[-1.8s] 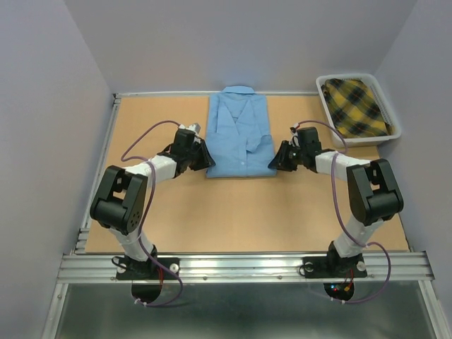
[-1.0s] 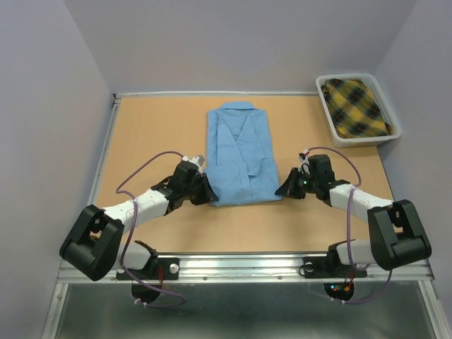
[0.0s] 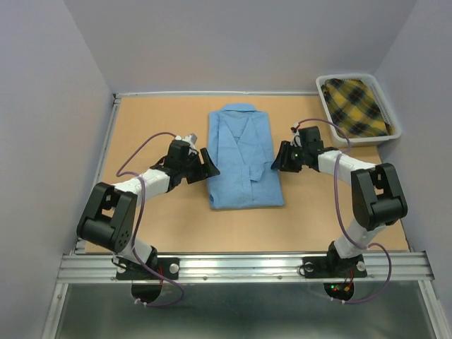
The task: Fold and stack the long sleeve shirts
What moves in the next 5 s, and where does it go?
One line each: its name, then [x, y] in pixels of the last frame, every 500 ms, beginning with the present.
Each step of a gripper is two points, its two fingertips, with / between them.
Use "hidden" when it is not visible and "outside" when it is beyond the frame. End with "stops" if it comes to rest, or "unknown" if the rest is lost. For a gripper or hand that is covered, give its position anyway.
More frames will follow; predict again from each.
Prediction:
robot's left gripper: [206, 177]/[219, 172] [214, 169]/[214, 169] [214, 158]/[214, 158] [210, 163]/[213, 162] [202, 150]/[221, 148] [218, 181]/[232, 179] [221, 181]/[234, 179] [222, 183]/[235, 180] [222, 181]/[235, 179] [235, 159]/[254, 160] [233, 166]/[248, 169]
robot's right gripper: [272, 167]/[279, 169] [273, 167]/[274, 167] [272, 158]/[272, 158] [271, 158]/[272, 158] [272, 144]/[279, 145] [262, 169]/[264, 169] [256, 174]/[256, 174] [248, 160]/[248, 160] [247, 155]/[247, 156] [258, 141]/[267, 143] [271, 145]/[285, 150]

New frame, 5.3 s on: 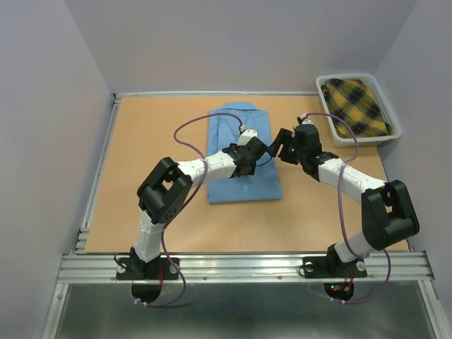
robot's left gripper: [234, 166]/[246, 168] [230, 168]/[241, 169] [225, 165]/[236, 165] [227, 165]/[238, 165] [228, 163]/[239, 162] [227, 165]/[238, 164] [233, 152]/[243, 151] [237, 155]/[237, 155] [236, 155]/[237, 155] [241, 149]/[245, 149] [222, 142]/[241, 139]
robot's right gripper: [268, 149]/[281, 153] [259, 155]/[271, 159] [252, 158]/[254, 159] [243, 163]/[245, 163] [239, 158]/[240, 159] [238, 156]/[239, 156] [238, 155]/[239, 156] [238, 155]/[240, 156] [239, 155]/[240, 156] [239, 155]/[240, 155] [246, 139]/[252, 141]

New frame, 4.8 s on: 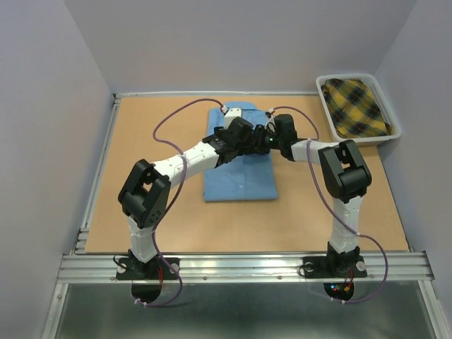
robot's left gripper: [228, 148]/[247, 146] [216, 158]/[233, 155] [222, 178]/[233, 174] [219, 191]/[225, 186] [214, 192]/[220, 186] [209, 166]/[219, 160] [220, 161]/[228, 155] [218, 160]/[225, 153] [214, 153]/[222, 147] [212, 181]/[218, 175] [206, 183]/[211, 177]
robot's right gripper: [240, 148]/[244, 150] [254, 136]/[262, 138] [229, 173]/[234, 175] [238, 192]/[242, 197] [265, 187]/[267, 192] [263, 153]/[267, 156] [240, 155]/[245, 160] [266, 147]/[269, 153] [262, 141]/[264, 145] [247, 173]/[251, 178] [266, 174]/[269, 180]

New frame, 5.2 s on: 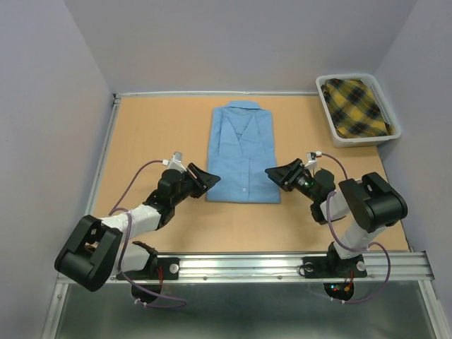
light blue long sleeve shirt: [243, 154] [243, 154] [243, 154] [243, 154] [243, 154] [243, 154] [243, 154] [243, 154] [240, 161] [239, 174] [242, 176]
robot's left gripper: [213, 182]/[219, 177] [213, 198]/[219, 193] [203, 197]/[208, 191] [215, 151]/[221, 146] [217, 158]/[223, 153] [206, 156]/[211, 150] [206, 164]/[214, 160] [217, 178]/[224, 176] [210, 186]/[217, 183] [186, 160]/[197, 155] [181, 169]/[194, 161]
robot's right gripper: [265, 170]/[267, 174] [259, 184]/[262, 189] [264, 187]/[267, 192] [255, 150]/[258, 154] [259, 149]/[262, 155] [270, 152]/[273, 158] [279, 158]/[287, 161] [272, 184]/[276, 184] [260, 196]/[263, 195] [207, 225]/[210, 223] [248, 163]/[257, 161]

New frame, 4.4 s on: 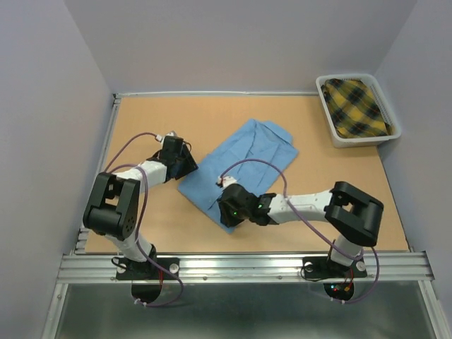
light blue long sleeve shirt: [239, 173] [241, 175] [243, 178] [241, 177] [238, 175] [238, 175] [238, 175] [253, 177] [262, 177] stops
robot's left gripper: [188, 171]/[198, 166] [174, 153]/[188, 145] [191, 194]/[205, 187] [188, 161]/[203, 155] [165, 174]/[182, 167] [169, 175]/[182, 169] [173, 171]/[185, 166] [191, 176]/[198, 172] [187, 181]/[199, 172] [165, 181]/[177, 171] [165, 185]/[177, 175]
robot's right gripper: [220, 220]/[223, 219] [227, 178]/[235, 175] [259, 179]/[269, 177] [248, 190]/[257, 189] [249, 173]/[271, 169] [257, 178]/[279, 175] [257, 179]/[279, 175] [253, 184]/[274, 179] [220, 208]/[237, 195] [206, 225]/[217, 211] [205, 218]/[213, 209]

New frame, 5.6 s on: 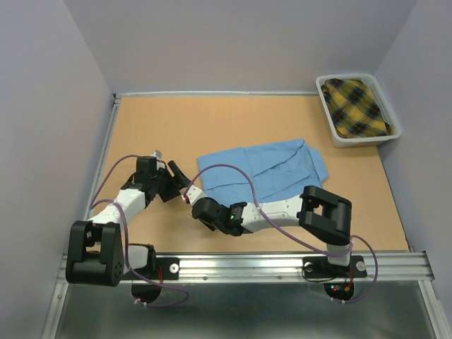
light blue long sleeve shirt: [262, 175] [262, 175] [262, 175] [262, 174] [263, 173] [264, 173] [262, 175] [261, 177] [249, 174] [235, 171] [234, 170]
robot's left gripper: [179, 192]/[191, 183] [176, 190]/[189, 180] [175, 189]/[187, 180] [175, 189]/[187, 180] [181, 188]/[193, 178] [198, 193]/[210, 181] [207, 188]/[217, 177] [210, 186]/[210, 185] [195, 168]/[195, 168] [189, 164]/[189, 164] [188, 164]/[188, 164]
robot's right gripper: [209, 213]/[209, 213] [209, 216]/[218, 205] [208, 218]/[216, 209] [214, 214]/[215, 213] [216, 211]/[216, 211] [214, 202]/[214, 202] [215, 205]/[215, 205] [213, 201]/[214, 201] [220, 187]/[230, 184] [230, 176]/[230, 176] [224, 168]/[224, 168]

